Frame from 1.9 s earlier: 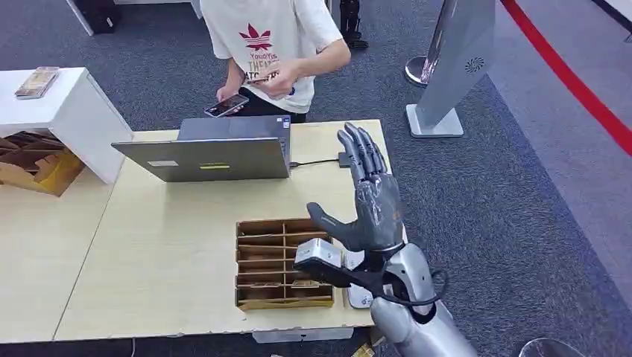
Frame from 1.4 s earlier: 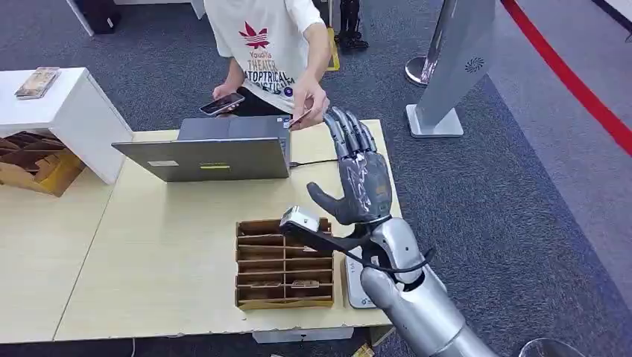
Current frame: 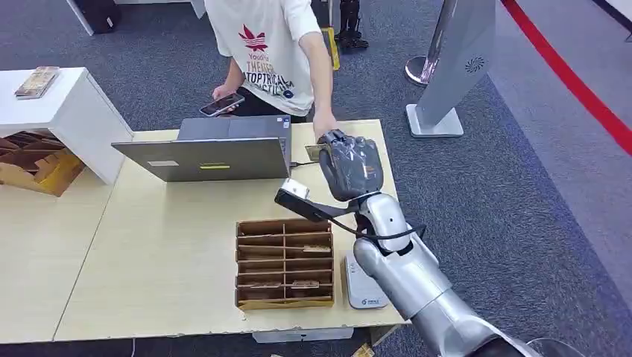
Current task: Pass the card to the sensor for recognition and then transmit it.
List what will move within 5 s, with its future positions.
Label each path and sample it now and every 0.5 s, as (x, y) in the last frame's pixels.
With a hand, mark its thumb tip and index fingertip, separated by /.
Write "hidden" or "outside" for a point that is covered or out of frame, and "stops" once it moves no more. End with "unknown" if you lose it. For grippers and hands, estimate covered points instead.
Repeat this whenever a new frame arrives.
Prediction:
brown printed card: (321, 152) (331, 166) (348, 184) (378, 220) (375, 251) (367, 265) (370, 268) (371, 270) stops
robot hand: (324, 155)/(323, 141) (339, 166)/(340, 153) (361, 183)/(363, 170) (388, 221)/(392, 206) (383, 250)/(387, 234) (374, 262)/(376, 246) (375, 263)/(377, 247) (375, 265)/(378, 248) stops
human hand on the right: (319, 143)/(328, 145) (307, 147)/(316, 152) (298, 150)/(306, 158) stops

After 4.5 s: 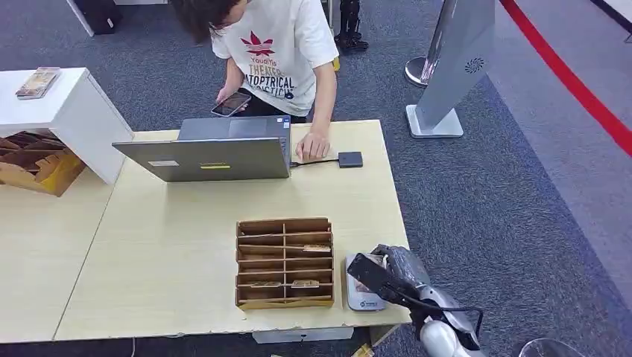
brown printed card: (369, 274) (369, 274) (369, 274) (369, 274) (369, 274) (369, 274) (369, 274) (369, 274) (369, 274) (370, 271) (370, 251)
robot hand: (372, 267)/(374, 251) (372, 267)/(374, 251) (372, 267)/(374, 251) (372, 267)/(373, 251) (372, 268)/(373, 252) (371, 268)/(372, 252) (371, 268)/(372, 252) (371, 268)/(372, 252) (371, 268)/(372, 252) (372, 266)/(374, 250) (374, 249)/(378, 233)

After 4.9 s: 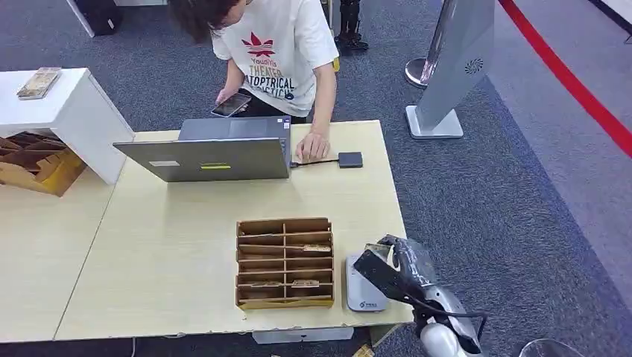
brown printed card: (373, 259) (359, 216) (345, 173) (319, 134) (315, 127) hidden (306, 142) stops
robot hand: (376, 257)/(380, 242) (366, 216)/(369, 200) (356, 174)/(359, 159) (327, 137)/(333, 118) (317, 132)/(325, 112) (305, 148)/(325, 108) (289, 197)/(321, 134) (299, 240)/(332, 170) (300, 259)/(325, 185) (303, 253)/(301, 225) (298, 267)/(300, 216)
human hand on the right: (297, 152)/(305, 159) (296, 152)/(304, 159) (295, 153)/(303, 160) (295, 144)/(302, 154) (295, 134)/(307, 136) (303, 132)/(313, 141) (299, 142)/(316, 152) (298, 147)/(316, 156) stops

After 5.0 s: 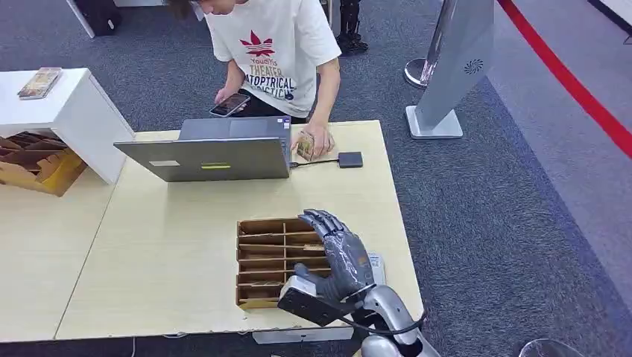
brown printed card: (305, 146) (301, 150) (303, 152) (306, 132) (300, 121) (305, 130) (309, 135) stops
tan printed card: (316, 251) (316, 251) (317, 250) (320, 250) (322, 249) (328, 239) (363, 215) (369, 203) (365, 195) (333, 161) (301, 143)
robot hand: (298, 267)/(300, 216) (302, 268)/(302, 224) (308, 265)/(306, 229) (317, 255)/(316, 242) (320, 251)/(318, 244) (323, 238)/(327, 231) (354, 214)/(357, 206) (370, 208)/(372, 201) (366, 200)/(368, 193) (334, 166)/(335, 158) (291, 164)/(294, 147)
human hand on the right: (293, 146)/(314, 155) (295, 150)/(310, 153) (298, 150)/(306, 154) (304, 128)/(311, 134) (300, 116)/(304, 123) (301, 127)/(305, 137) (302, 129)/(310, 139) (301, 128)/(316, 140) (308, 122)/(310, 144) (315, 130)/(317, 149) (296, 136)/(292, 143)

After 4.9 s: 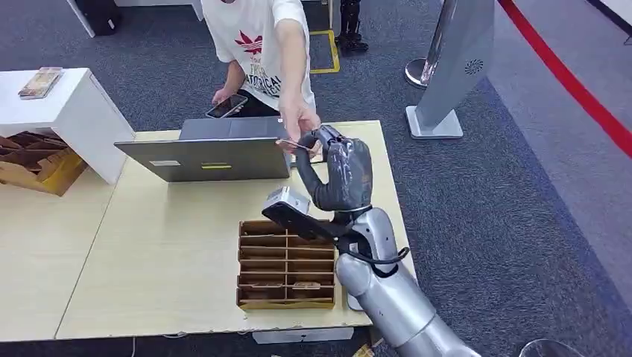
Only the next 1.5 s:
tan printed card: (299, 147) (310, 128) (315, 124) (313, 136)
robot hand: (301, 151)/(303, 142) (252, 218)/(258, 169) (252, 261)/(236, 202) (294, 264)/(245, 228)
human hand on the right: (294, 139)/(287, 147) (305, 125)/(308, 128) (310, 122)/(319, 124) (306, 129)/(316, 135)

